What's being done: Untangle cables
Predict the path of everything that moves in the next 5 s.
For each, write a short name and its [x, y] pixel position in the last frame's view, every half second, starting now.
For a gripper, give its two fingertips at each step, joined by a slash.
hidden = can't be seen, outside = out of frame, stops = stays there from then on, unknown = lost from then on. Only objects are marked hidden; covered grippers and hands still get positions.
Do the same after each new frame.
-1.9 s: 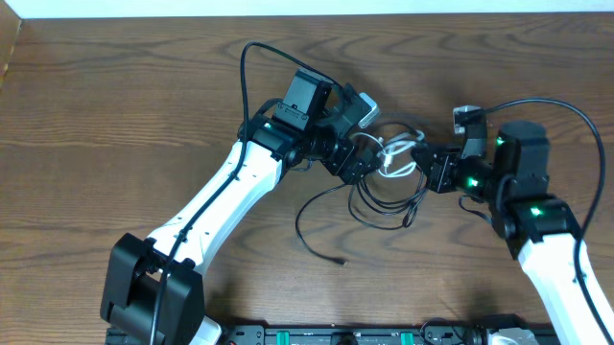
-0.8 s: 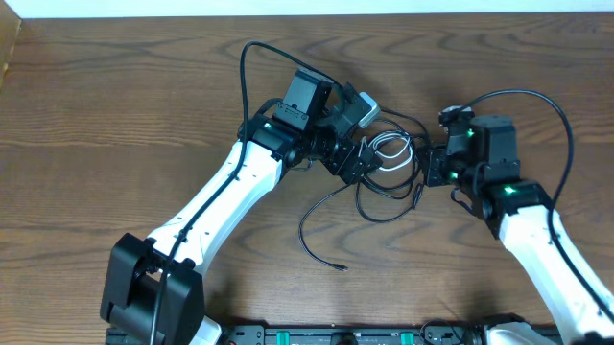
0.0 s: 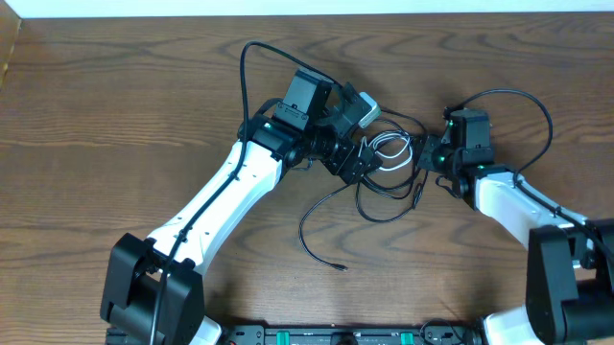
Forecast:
black cable: [381, 178] [381, 178] [381, 178] [381, 177] [380, 175] [363, 178] [343, 185] stops
white cable: [388, 149] [388, 149] [387, 149] [385, 148] [383, 147] [364, 149] [342, 154] stops
robot's right gripper: [415, 143]/[430, 148] [415, 131]/[426, 136] [407, 138]/[418, 143] [406, 136]/[413, 139] [409, 135]/[409, 135] [396, 127]/[396, 127] [370, 138]/[370, 138] [377, 146]/[379, 147] [366, 144]/[375, 146] [378, 137]/[386, 140] [375, 138]/[383, 141]

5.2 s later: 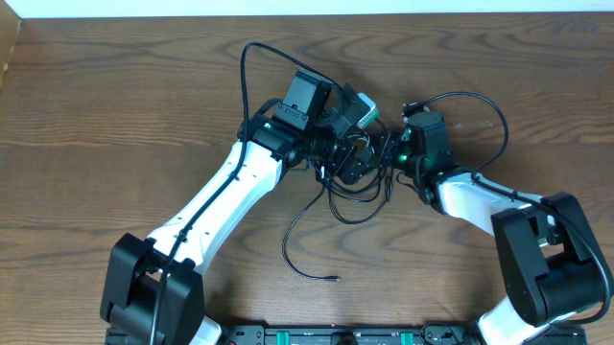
white cable: [346, 155] [346, 155] [346, 155] [345, 155] [337, 156] [336, 156] [336, 155] [335, 155] [335, 155] [334, 156] [352, 151]
robot's right gripper: [373, 138]/[382, 141] [373, 139]/[380, 142] [370, 137]/[377, 140] [366, 137]/[371, 139] [361, 141]/[361, 141] [358, 136]/[367, 139] [350, 139]/[363, 143] [353, 142]/[357, 143] [363, 137]/[363, 137] [360, 132]/[360, 132] [375, 131]/[375, 131]

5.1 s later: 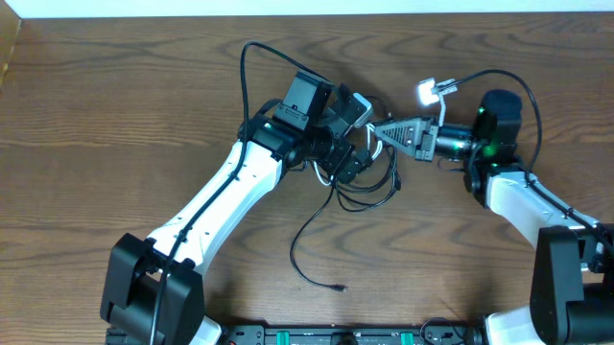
black cable: [356, 181] [369, 180] [371, 182] [373, 181] [371, 179] [371, 181] [373, 184] [371, 185] [343, 180] [322, 176] [322, 176]
white cable: [355, 150] [373, 149] [373, 154] [371, 155] [370, 153] [369, 156] [369, 161] [368, 162] [336, 157] [313, 153] [313, 153]
robot's left gripper: [340, 132]/[371, 162] [340, 132]/[371, 162] [347, 131]/[357, 140] [355, 136]/[364, 144] [359, 140]/[380, 165] [363, 145]/[372, 156] [364, 148]/[367, 152] [363, 147]/[364, 149] [333, 130]/[334, 131] [356, 142]/[357, 143] [338, 131]/[356, 146]
robot's right gripper: [379, 130]/[379, 130] [397, 132]/[397, 132] [396, 138]/[396, 138] [394, 136]/[394, 136] [391, 131]/[391, 131] [385, 140]/[385, 140] [392, 139]/[392, 139] [392, 143]/[392, 143] [392, 146]/[392, 146] [392, 144]/[391, 141] [368, 149]/[380, 149]

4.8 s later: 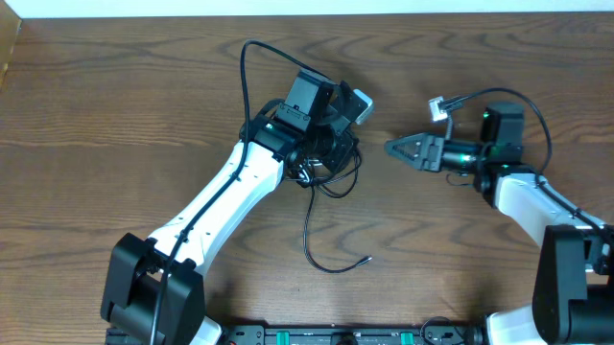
robot's left gripper: [354, 141]/[355, 142] [308, 120]/[344, 140] [273, 111]/[314, 126] [289, 125]/[320, 148] [295, 110]/[321, 138] [293, 123]/[318, 148] [297, 130]/[314, 148] [305, 135]/[306, 136] [305, 124]/[306, 125] [320, 128]/[321, 129] [328, 122]/[329, 123]
robot's right gripper: [385, 146]/[390, 146] [357, 147]/[379, 148] [360, 141]/[387, 144] [361, 139]/[393, 143] [361, 140]/[394, 144] [361, 142]/[394, 146] [361, 142]/[394, 147] [360, 141]/[393, 145] [346, 137]/[372, 141] [344, 136]/[365, 139] [340, 135]/[360, 136]

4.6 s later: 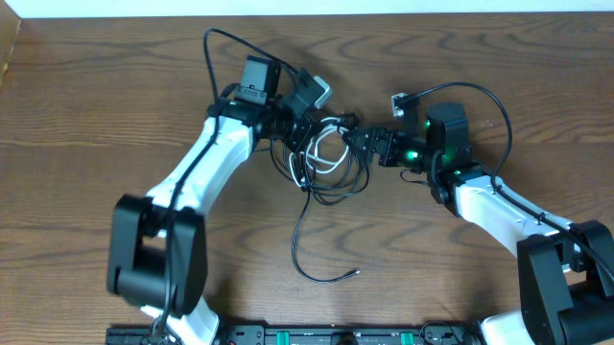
black cable: [321, 178] [327, 179] [332, 181] [338, 182] [342, 182] [344, 182] [341, 180] [334, 176] [328, 172] [321, 177] [318, 178]
white cable: [318, 150] [322, 156] [327, 161] [333, 165] [336, 166] [337, 166] [336, 162] [334, 154] [331, 147] [316, 153] [307, 158]
robot's left gripper: [322, 125]/[323, 126] [327, 123]/[328, 124] [334, 130]/[335, 132] [345, 141]/[347, 142] [344, 141]/[345, 143] [347, 144]/[348, 145] [335, 138]/[336, 139] [306, 123]/[307, 124] [303, 128]/[304, 129] [296, 143]/[297, 144] [303, 140]/[304, 141]
robot's right gripper: [345, 137]/[365, 140] [339, 135]/[359, 135] [341, 131]/[359, 130] [346, 129]/[357, 129] [348, 128]/[356, 128] [352, 126]/[352, 126] [350, 130]/[350, 130] [341, 131]/[341, 131] [343, 121]/[343, 121] [376, 95]/[376, 95] [379, 115]/[383, 116]

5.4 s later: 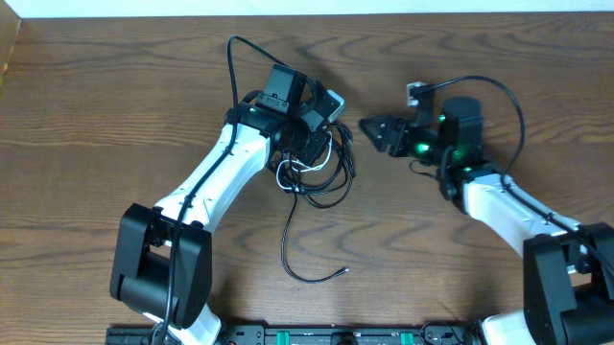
black cable: [318, 178] [318, 178] [320, 176] [331, 168] [343, 160] [352, 153] [356, 164] [358, 181] stops
white cable: [306, 159] [306, 159] [309, 156] [323, 147] [336, 137] [348, 127] [352, 137] [350, 164] [345, 175] stops
robot's left gripper: [325, 142]/[326, 143] [299, 131]/[302, 133] [292, 125]/[294, 127] [292, 123]/[295, 125] [289, 121]/[298, 127] [320, 137]/[333, 147] [324, 144]/[340, 158] [319, 129]/[345, 151] [321, 120]/[347, 143] [321, 119]/[347, 143] [330, 126]/[341, 135]
robot's right gripper: [361, 123]/[374, 124] [340, 129]/[360, 131] [333, 148]/[355, 152] [336, 158]/[336, 158] [357, 147]/[357, 147] [384, 123]/[384, 123] [387, 133]/[387, 133] [383, 145]/[383, 145] [374, 150]/[374, 150] stops

